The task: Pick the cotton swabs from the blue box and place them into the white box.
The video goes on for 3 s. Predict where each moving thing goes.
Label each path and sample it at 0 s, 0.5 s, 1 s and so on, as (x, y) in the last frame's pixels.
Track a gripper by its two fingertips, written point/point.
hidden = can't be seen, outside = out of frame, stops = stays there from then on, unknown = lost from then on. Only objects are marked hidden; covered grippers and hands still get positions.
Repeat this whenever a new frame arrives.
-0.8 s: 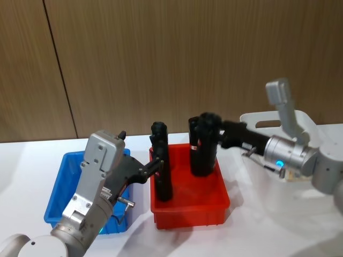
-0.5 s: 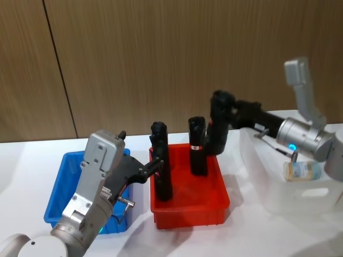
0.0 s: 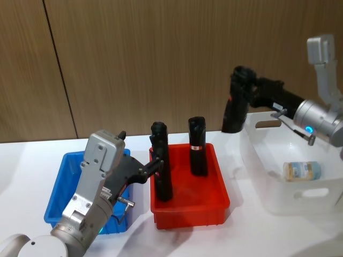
black garbage bag roll: (238, 101) (264, 93) (273, 115) (283, 136) (271, 153) stops
robot's right gripper: (237, 81)/(246, 77) (261, 73)/(271, 69) (286, 85)/(296, 81) (293, 96)/(309, 92) (289, 99)/(317, 93) stops

